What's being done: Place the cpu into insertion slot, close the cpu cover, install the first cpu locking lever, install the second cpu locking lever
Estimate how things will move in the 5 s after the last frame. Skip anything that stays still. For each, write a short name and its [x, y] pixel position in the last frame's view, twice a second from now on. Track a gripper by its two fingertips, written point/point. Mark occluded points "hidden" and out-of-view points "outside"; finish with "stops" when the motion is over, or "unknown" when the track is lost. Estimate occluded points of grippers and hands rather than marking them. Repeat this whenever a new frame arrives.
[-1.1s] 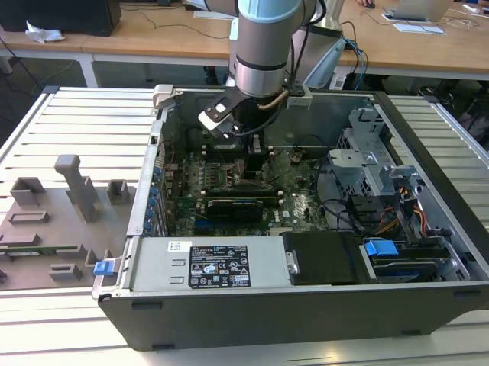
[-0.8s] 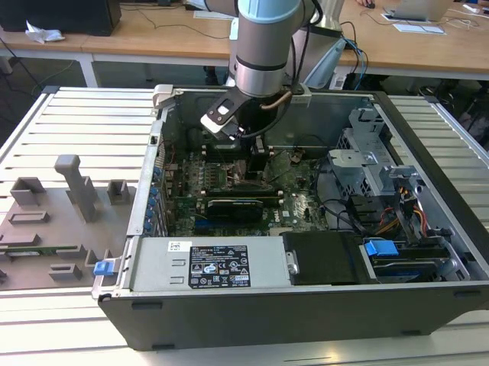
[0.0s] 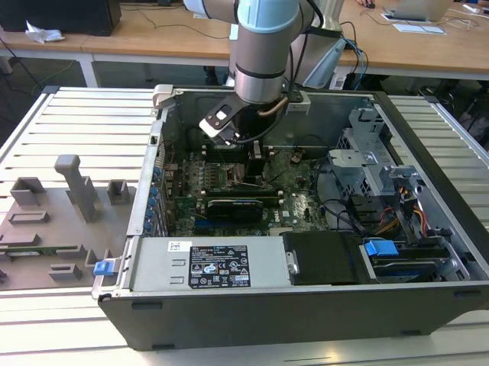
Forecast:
gripper: [249, 182]/[246, 166] [248, 181]/[246, 166] [248, 183]/[246, 167] [247, 184]/[245, 169] [247, 185]/[245, 170] [247, 185]/[245, 170] [247, 186]/[245, 168] [248, 181]/[245, 164] [247, 171]/[246, 164] [247, 164]/[247, 163] [247, 162]/[247, 162]

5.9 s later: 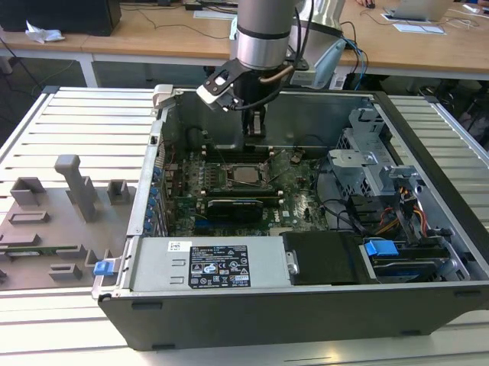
gripper: [248, 154]/[248, 154] [249, 149]/[249, 149] [249, 149]/[249, 149] [249, 149]/[249, 149] [249, 149]/[249, 149] [254, 149]/[254, 149] [259, 149]/[259, 149] [265, 149]/[265, 149] [270, 149]/[270, 149] [274, 149]/[274, 149] [277, 149]/[277, 149]

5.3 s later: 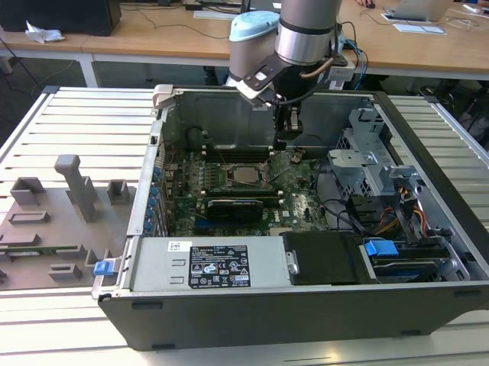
gripper: [279, 149]/[279, 149] [281, 149]/[281, 149] [284, 149]/[284, 149] [287, 149]/[287, 149] [289, 149]/[289, 149] [291, 149]/[291, 149] [294, 150]/[294, 150] [297, 152]/[297, 152] [297, 156]/[297, 155] [296, 157]/[296, 157] [296, 160]/[296, 160]

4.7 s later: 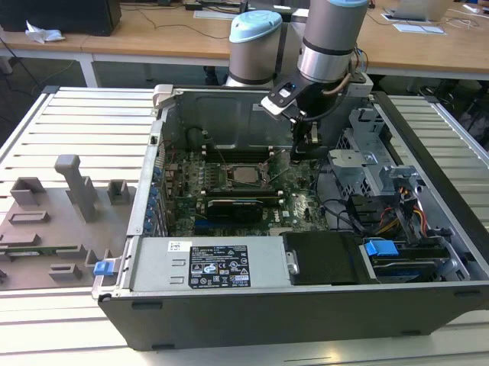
metal cpu cover: [277, 165] [277, 165] [277, 165] [277, 165] [277, 165] [273, 165] [270, 164] [267, 163] [266, 163] stops
gripper: [296, 158]/[296, 158] [295, 162]/[295, 162] [295, 162]/[295, 162] [296, 159]/[296, 159] [296, 159]/[296, 159] [288, 159]/[288, 159] [285, 159]/[284, 159] [281, 159]/[281, 159] [279, 159]/[279, 159] [276, 159]/[276, 159] [274, 159]/[273, 159]

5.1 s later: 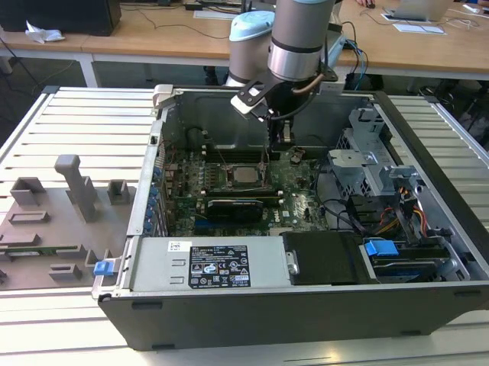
metal cpu cover: [263, 162] [250, 170] [247, 174] stops
gripper: [273, 159]/[273, 159] [272, 159]/[271, 159] [266, 161]/[266, 161] [253, 166]/[253, 166] [239, 170]/[239, 170] [232, 173]/[232, 173] [231, 174]/[231, 174] [231, 175]/[231, 175] [238, 172]/[238, 172] [249, 172]/[249, 172] [251, 169]/[251, 169]

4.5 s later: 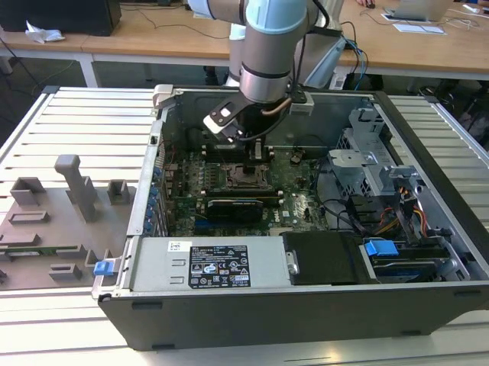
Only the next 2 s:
gripper: [249, 172]/[249, 172] [251, 169]/[251, 169] [252, 161]/[252, 161] [254, 150]/[254, 150] [254, 142]/[254, 142]

